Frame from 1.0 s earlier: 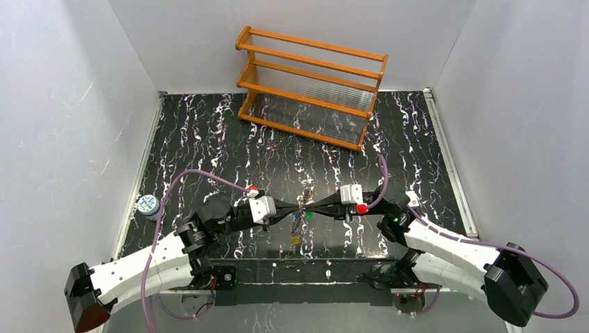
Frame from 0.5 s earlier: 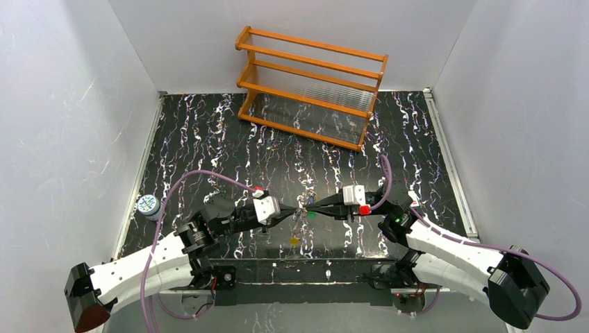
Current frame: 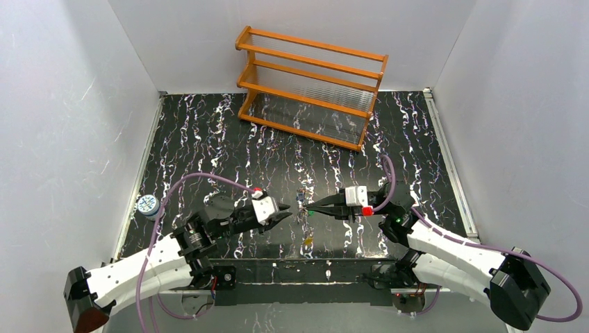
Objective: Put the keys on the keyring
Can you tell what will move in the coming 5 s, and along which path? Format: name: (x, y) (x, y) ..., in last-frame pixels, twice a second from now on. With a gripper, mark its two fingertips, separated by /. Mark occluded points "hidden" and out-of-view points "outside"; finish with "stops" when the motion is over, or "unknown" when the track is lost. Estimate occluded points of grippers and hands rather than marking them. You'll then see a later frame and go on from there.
keyring with colour-tagged keys: (304, 217) (302, 227) (298, 238) (301, 240) (300, 241) (299, 239) (299, 236) (302, 234) (299, 216) (301, 226) (297, 229)
robot's left gripper: (291, 207)/(293, 213) (285, 194)/(290, 205) (283, 199)/(289, 209) (288, 214)/(291, 222) (294, 223)/(296, 231) (295, 224)/(297, 230) (297, 225)/(297, 228) (297, 219)/(298, 221) (294, 213)/(294, 214) stops
robot's right gripper: (303, 207)/(303, 207) (299, 208)/(299, 208) (293, 240)/(293, 240) (296, 231)/(296, 231) (297, 227)/(297, 227) (298, 227)/(298, 227) (297, 227)/(297, 227) (297, 224)/(297, 221) (293, 214)/(293, 213) stops

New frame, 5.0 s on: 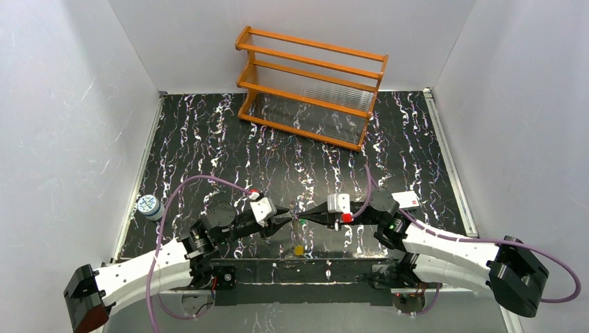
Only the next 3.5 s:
robot's left gripper: (290, 211)/(293, 218) (297, 212)/(299, 216) (281, 200)/(292, 219) (245, 187)/(272, 201) (233, 187)/(260, 193) (213, 177)/(239, 175) (207, 180)/(233, 181) (205, 171)/(230, 170)
robot's right gripper: (296, 214)/(296, 214) (295, 214)/(295, 214) (298, 211)/(298, 211) (298, 214)/(298, 214) (288, 216)/(291, 203) (326, 181)/(343, 167) (354, 171)/(378, 164) (366, 171)/(390, 167)

